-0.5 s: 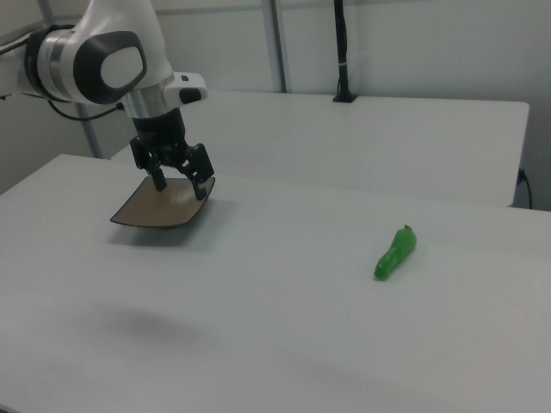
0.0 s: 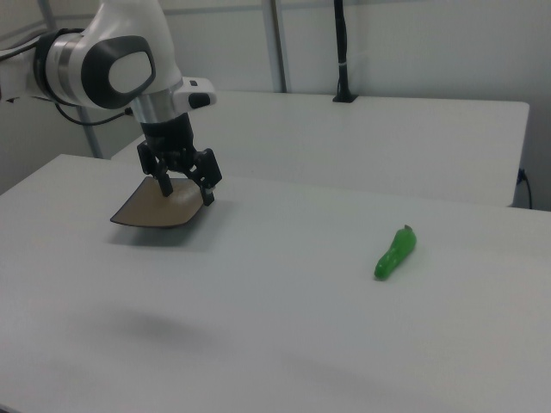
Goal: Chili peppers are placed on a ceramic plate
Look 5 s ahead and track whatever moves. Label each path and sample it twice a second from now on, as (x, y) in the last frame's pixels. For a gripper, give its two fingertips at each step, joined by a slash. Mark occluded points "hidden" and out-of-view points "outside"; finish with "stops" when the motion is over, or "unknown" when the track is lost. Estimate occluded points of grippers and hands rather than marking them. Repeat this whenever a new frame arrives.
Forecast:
green chili pepper: (396, 253) (396, 253) (396, 253) (396, 253) (396, 253) (396, 253) (396, 253) (396, 252) (396, 251) (397, 249) (377, 237)
gripper: (210, 202)/(172, 194) (213, 197)/(176, 190) (253, 188)/(216, 182) (302, 197)/(266, 196) (353, 205)/(318, 204) (388, 217)/(353, 215) (408, 231)/(373, 229) (417, 242)/(382, 239) (418, 253)/(385, 251) (413, 252)/(396, 250) (410, 241)/(393, 239)

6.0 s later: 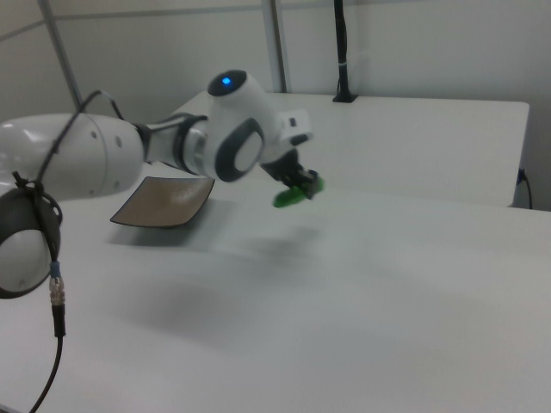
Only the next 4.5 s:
green chili pepper: (299, 192) (237, 176) (199, 175) (186, 190) (175, 205) stops
gripper: (311, 196)/(297, 191) (242, 180)/(231, 172) (192, 177)/(180, 170) (186, 193)/(171, 185) (192, 189)/(166, 175) (201, 202)/(173, 193) (204, 205)/(173, 199) (192, 190)/(160, 180) (196, 189)/(162, 176) (197, 196)/(160, 187)

